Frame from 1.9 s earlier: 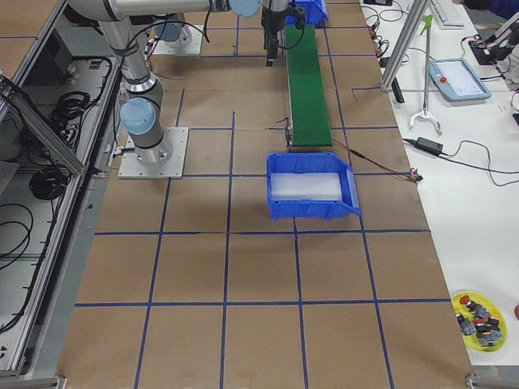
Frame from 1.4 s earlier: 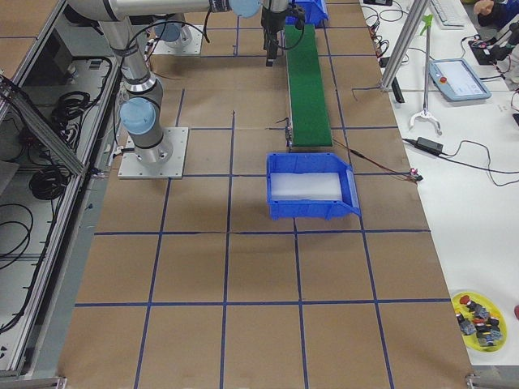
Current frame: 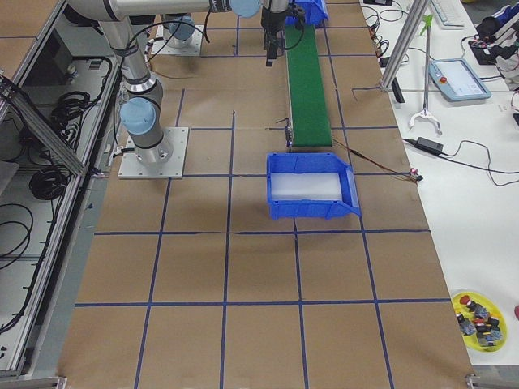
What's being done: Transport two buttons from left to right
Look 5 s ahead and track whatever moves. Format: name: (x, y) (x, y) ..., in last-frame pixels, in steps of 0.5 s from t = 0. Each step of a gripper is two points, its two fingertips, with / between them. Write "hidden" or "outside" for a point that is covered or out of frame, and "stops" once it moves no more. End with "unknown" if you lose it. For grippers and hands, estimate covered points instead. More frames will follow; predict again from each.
robot's left gripper: outside outside outside outside/(285, 8) (282, 6)/(283, 14) (283, 8)/(284, 13) (286, 2)/(286, 6) outside outside outside/(298, 3) (301, 25)/(301, 29)

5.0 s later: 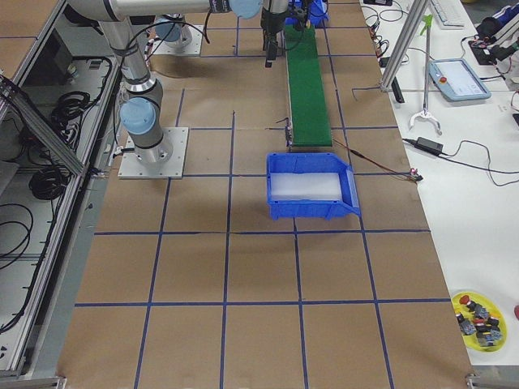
yellow-capped push button: (301, 25) (301, 30) (300, 36) (300, 39) (301, 42) (301, 45) (302, 48) (302, 51) (302, 53) (302, 57) (302, 60)
robot's left gripper: (301, 25)/(301, 30) (300, 32)/(300, 36) (304, 19)/(305, 29) (304, 1)/(305, 11) outside outside outside outside/(300, 6) (299, 5)/(300, 13) (300, 7)/(301, 13) outside/(302, 4)

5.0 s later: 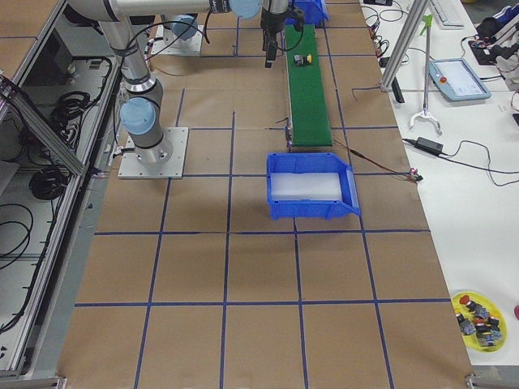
yellow-capped push button: (302, 60) (303, 63) (303, 67) (303, 70) (304, 74) (304, 77) (305, 80) (305, 84) (306, 87) (306, 91) (306, 94)
robot's left gripper: outside/(302, 3) outside outside (299, 3)/(299, 8) (298, 17)/(298, 21) (298, 27)/(298, 31) (298, 29)/(297, 33) (302, 19)/(302, 27) (299, 0)/(299, 10) outside outside
robot's right gripper: (265, 52)/(268, 67) (265, 52)/(267, 67) (265, 52)/(268, 67) (265, 52)/(267, 67) (266, 54)/(269, 69) (283, 63)/(285, 78) (306, 74)/(310, 89) (313, 78)/(316, 94) (313, 79)/(315, 95) (310, 83)/(312, 100) (306, 87)/(308, 103)

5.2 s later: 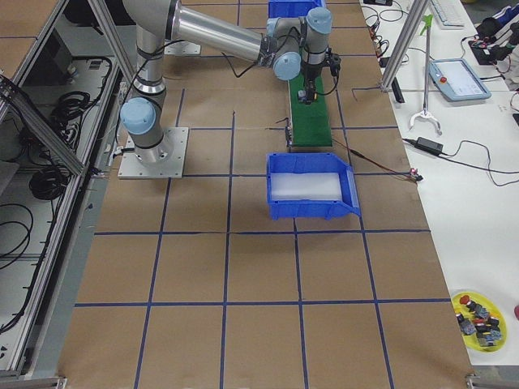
yellow-capped push button: (307, 96) (307, 99) (308, 103) (309, 107) (317, 110) (325, 113) (328, 124) (319, 157) (309, 176) (299, 183) (291, 188)
robot's right gripper: (306, 87)/(307, 104) (305, 90)/(306, 106) (304, 92)/(305, 109) (305, 99)/(306, 115) (302, 109)/(303, 117) (314, 105)/(315, 112) (324, 124)/(325, 133) (312, 158)/(313, 168) (299, 181)/(300, 191) (289, 184)/(290, 194) (287, 183)/(288, 197)

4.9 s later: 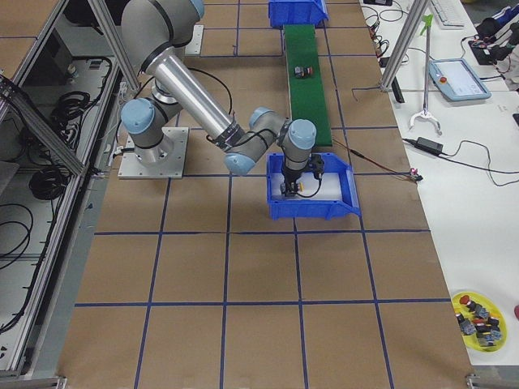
red-capped push button: (303, 71) (304, 75) (304, 78) (304, 82) (305, 85) (305, 89) (306, 92) (306, 96) (307, 100) (310, 102) (313, 105)
robot's right gripper: (286, 185)/(287, 196) (292, 176)/(294, 197) (310, 154)/(313, 175) (320, 102)/(322, 121) (312, 64)/(312, 79) (308, 64)/(308, 78) (306, 77)/(306, 91) (310, 80)/(310, 97) (303, 89)/(304, 105) (298, 98)/(299, 113) (305, 105)/(305, 112)

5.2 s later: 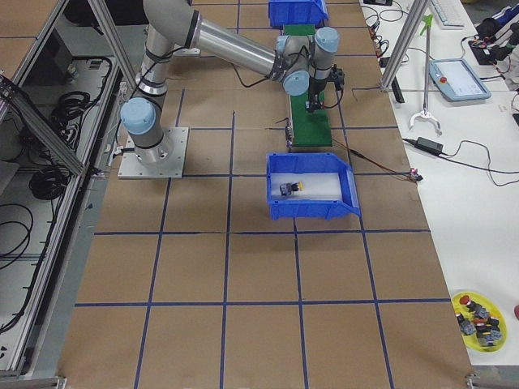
red-capped push button: (315, 105) (320, 129) (325, 152) (329, 173) (326, 180) (324, 187) stops
robot's right gripper: (311, 105)/(312, 112) (324, 113)/(325, 121) (328, 147)/(330, 156) (322, 172)/(324, 181) (319, 181)/(321, 191) (317, 185)/(319, 194) (318, 181)/(321, 197) (327, 171)/(332, 192) (327, 119)/(328, 139) (292, 47)/(293, 66) (272, 39)/(272, 58)

